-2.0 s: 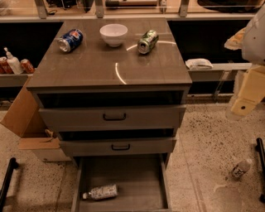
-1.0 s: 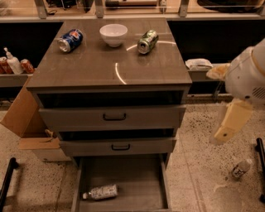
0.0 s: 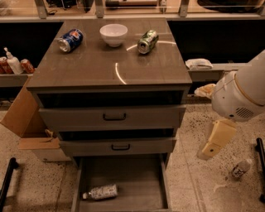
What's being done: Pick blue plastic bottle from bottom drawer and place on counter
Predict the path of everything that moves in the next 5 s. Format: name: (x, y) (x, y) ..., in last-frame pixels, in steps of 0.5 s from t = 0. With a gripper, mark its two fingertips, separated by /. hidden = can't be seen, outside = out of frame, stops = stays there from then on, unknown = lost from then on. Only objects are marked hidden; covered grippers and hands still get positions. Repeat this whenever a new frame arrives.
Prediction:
robot gripper: (195, 92)/(200, 157) (174, 109)/(178, 169) (162, 121)/(166, 177) (157, 129)/(161, 183) (152, 139)/(157, 189) (147, 148)/(153, 195) (142, 157)/(149, 200) (139, 163)/(145, 204) (133, 166)/(139, 207) (123, 169)/(128, 207) (114, 169)/(117, 205)

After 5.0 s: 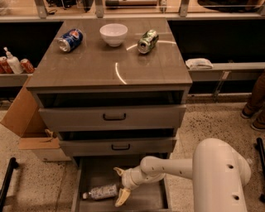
clear plastic bottle with blue label: (101, 193) (101, 193) (101, 193) (101, 193) (101, 193) (101, 192) (100, 192) (105, 190) (111, 187) (116, 183) (119, 180)
robot gripper: (114, 169)/(117, 205) (111, 169)/(114, 205) (108, 170)/(112, 205) (102, 172)/(107, 207) (98, 174)/(104, 207) (98, 179)/(103, 203) (99, 185)/(101, 199) (103, 182)/(106, 197) (110, 179)/(113, 194) (114, 175)/(118, 191) (117, 171)/(121, 188)

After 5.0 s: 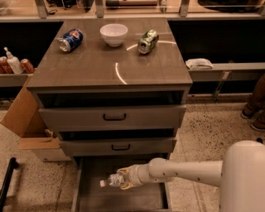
clear plastic bottle with blue label: (119, 180) (125, 172) (127, 167) (128, 163) (128, 160) (128, 152) (131, 140) (138, 125) (143, 111) (141, 96) (138, 80)
robot gripper: (117, 171)/(121, 188) (124, 163)/(128, 181) (126, 158)/(131, 176) (126, 154)/(131, 172) (126, 150)/(132, 169) (126, 142)/(132, 161) (129, 129)/(136, 150) (136, 113)/(143, 135) (141, 99)/(148, 122) (137, 84)/(147, 107) (133, 68)/(145, 91)

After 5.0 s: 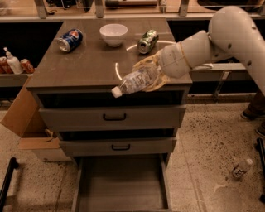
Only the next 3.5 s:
clear plastic bottle with blue label: (138, 80) (135, 74) (133, 69) (131, 65) (130, 62) (130, 61) (132, 61) (132, 62)
robot gripper: (133, 68)/(145, 91) (131, 62)/(142, 84) (129, 57)/(140, 78) (128, 53)/(138, 73) (127, 51)/(137, 71) (126, 47)/(138, 71) (126, 38)/(141, 75) (129, 29)/(148, 77)

